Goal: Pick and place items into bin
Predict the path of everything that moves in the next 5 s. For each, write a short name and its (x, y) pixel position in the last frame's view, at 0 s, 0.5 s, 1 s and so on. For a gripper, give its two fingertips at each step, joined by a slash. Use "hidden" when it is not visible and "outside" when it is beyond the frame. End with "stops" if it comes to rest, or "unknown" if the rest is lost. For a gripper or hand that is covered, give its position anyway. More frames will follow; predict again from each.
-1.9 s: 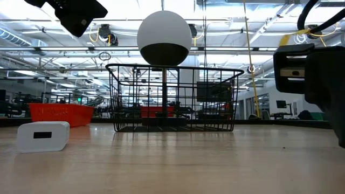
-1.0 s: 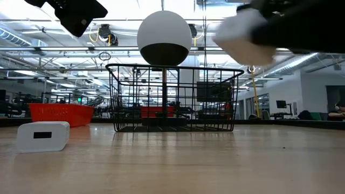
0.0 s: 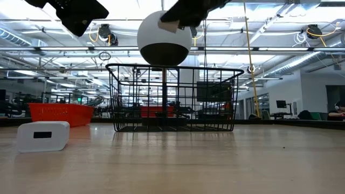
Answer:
white USB charger: (170, 22) (175, 58) (177, 88) (178, 103) (183, 103) (189, 110) (196, 117) (204, 121) (208, 122) stops
robot's left gripper: (106, 13)/outside (109, 14)/outside (109, 15)/outside (103, 14)/outside (103, 14)/outside (103, 15)/outside (103, 15)/outside (103, 15)/outside (103, 16)/outside outside outside
robot's right gripper: (159, 22)/(161, 27) (169, 69)/(171, 71) (170, 92)/(172, 94) (173, 106)/(174, 107) (177, 104)/(179, 109) (184, 112)/(185, 116) (185, 115)/(187, 118) (185, 115)/(187, 118) (167, 72)/(167, 80) outside/(112, 4) (73, 53)/(78, 61)

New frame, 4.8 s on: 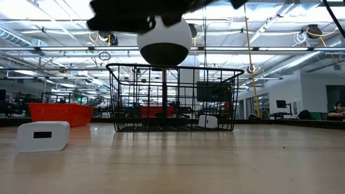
white USB charger: (43, 137) (43, 137) (43, 137) (38, 133) (25, 122) (23, 129) (21, 135) stops
robot's left gripper: outside outside outside outside outside outside outside outside (98, 33)/outside (96, 44)/(112, 12) (41, 72)/(66, 53)
robot's right gripper: (90, 20)/(89, 33) (58, 81)/(67, 85) (41, 115)/(55, 110) (48, 122)/(60, 117) (45, 147)/(59, 138) (41, 139)/(56, 132) (120, 84)/(120, 94) (212, 11)/(198, 31) outside/(243, 17) outside/(267, 22) outside/(300, 6)

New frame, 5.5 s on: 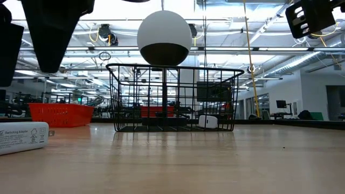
white USB charger: (20, 138) (20, 138) (20, 138) (20, 138) (23, 137) (63, 80) (102, 49) (125, 77) (147, 105) (152, 118) (145, 121)
robot's left gripper: (13, 87)/(56, 74) (3, 113)/(46, 110) (19, 117)/(52, 116) (6, 144)/(40, 143) (11, 146)/(29, 146) (59, 114)/(76, 108) (110, 36)/(125, 23) (137, 49)/(149, 42) (154, 75)/(165, 70) (156, 106)/(161, 105) (168, 93)/(170, 93)
robot's right gripper: outside/(305, 5) outside/(305, 10) outside/(303, 11) outside/(304, 11) outside/(303, 10) outside/(303, 10) outside/(302, 9) outside/(302, 9) outside/(303, 14) outside/(298, 24) outside/(298, 23)

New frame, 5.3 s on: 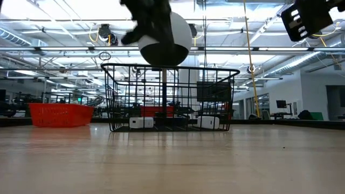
flat white box: hidden hidden hidden hidden hidden hidden hidden (15, 138) (54, 150) (103, 142) (135, 138)
robot's left gripper: (170, 49)/(173, 47) outside (121, 13)/(122, 9) (108, 33)/(108, 29) outside outside outside outside (32, 159)/(32, 159) (111, 136)/(112, 136) (150, 107)/(151, 106)
robot's right gripper: outside/(296, 5) outside outside/(257, 3) outside/(257, 1) outside outside outside outside outside (258, 24)/(258, 24) (258, 25)/(258, 25)

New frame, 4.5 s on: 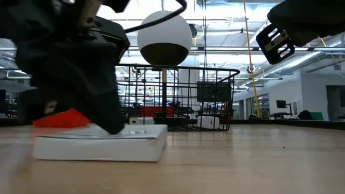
flat white box: (103, 142) (135, 138) (135, 138) (135, 138) (135, 138) (128, 139) (118, 139) (114, 119) (119, 97) (137, 98) (140, 98)
robot's left gripper: (111, 136)/(112, 136) (150, 107)/(151, 106) (135, 66)/(135, 65) (76, 115)/(76, 115) (86, 124)/(86, 123) (101, 132)/(102, 131) (99, 142)/(100, 142) (103, 138)/(104, 138) (120, 124)/(121, 123) (135, 114)/(135, 113) (135, 114)/(135, 113)
robot's right gripper: (258, 24)/(258, 24) (258, 25)/(258, 25) (234, 30)/(234, 30) (198, 110)/(198, 110) (201, 135)/(201, 135) (187, 134)/(187, 134) (163, 146)/(163, 146) (155, 122)/(155, 122) (146, 114)/(146, 114) (154, 122)/(154, 122) (155, 122)/(155, 122)

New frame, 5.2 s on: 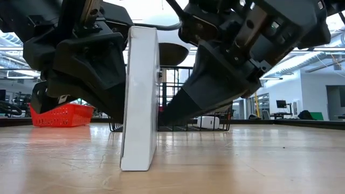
robot's left gripper: (134, 114)/(134, 113) (127, 116)/(127, 115) (110, 89)/(110, 89) outside outside outside outside outside outside outside outside
robot's right gripper: (157, 125)/(157, 125) (181, 139)/(181, 139) (208, 52)/(208, 52) (209, 24)/(183, 25) outside outside outside/(160, 11) (181, 18)/(154, 18) (176, 63)/(137, 47) (186, 80)/(142, 61) (174, 90)/(132, 69)

